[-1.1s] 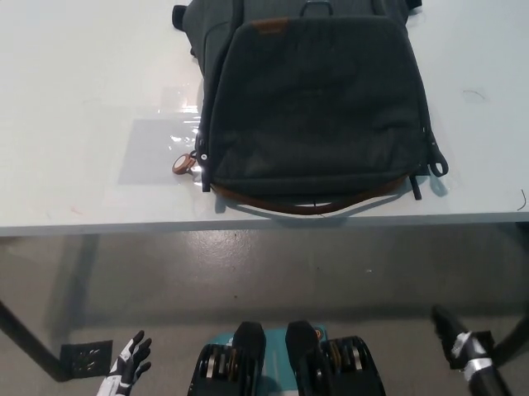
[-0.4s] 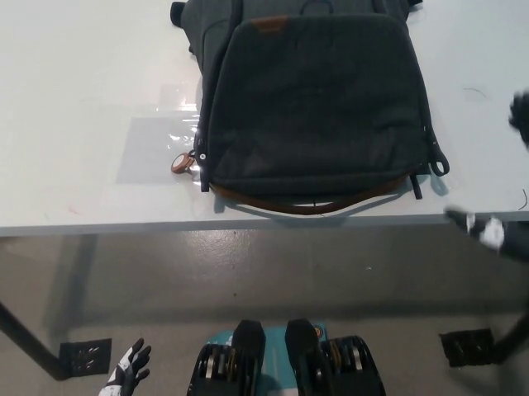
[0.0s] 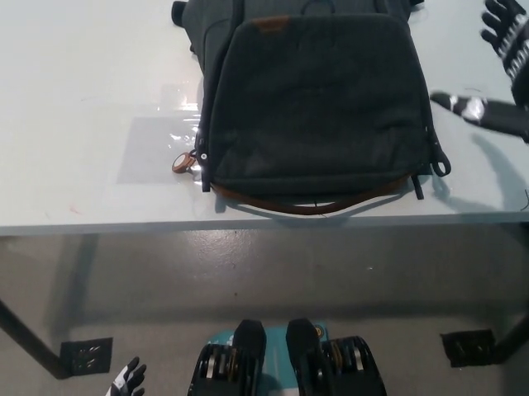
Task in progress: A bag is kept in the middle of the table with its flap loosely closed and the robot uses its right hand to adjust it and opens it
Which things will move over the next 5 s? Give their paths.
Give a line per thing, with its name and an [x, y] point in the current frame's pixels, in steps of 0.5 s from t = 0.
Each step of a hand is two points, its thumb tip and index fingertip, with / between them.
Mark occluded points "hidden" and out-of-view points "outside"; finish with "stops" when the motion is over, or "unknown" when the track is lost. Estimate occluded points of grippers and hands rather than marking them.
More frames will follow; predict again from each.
dark grey backpack: [312, 97] [312, 97] [310, 97] [308, 97] [312, 98] [316, 103] [321, 109] [325, 154] [326, 180] stops
left hand: [114, 394]/[137, 358] [116, 394]/[139, 369] [116, 394]/[138, 370] [115, 394]/[137, 370] [114, 394]/[136, 373] [114, 394]/[137, 376] [114, 394]/[137, 377] [112, 394]/[135, 367] [111, 394]/[133, 360] [112, 394]/[136, 346] [113, 394]/[136, 341]
right hand: [431, 97]/[492, 0] [380, 72]/[420, 0] [347, 61]/[375, 2] [349, 44]/[362, 6] [368, 39]/[365, 9] [388, 93]/[385, 63] [408, 180]/[410, 148] [407, 303]/[417, 218] [409, 362]/[407, 243] [500, 394]/[512, 271] [459, 394]/[467, 371]

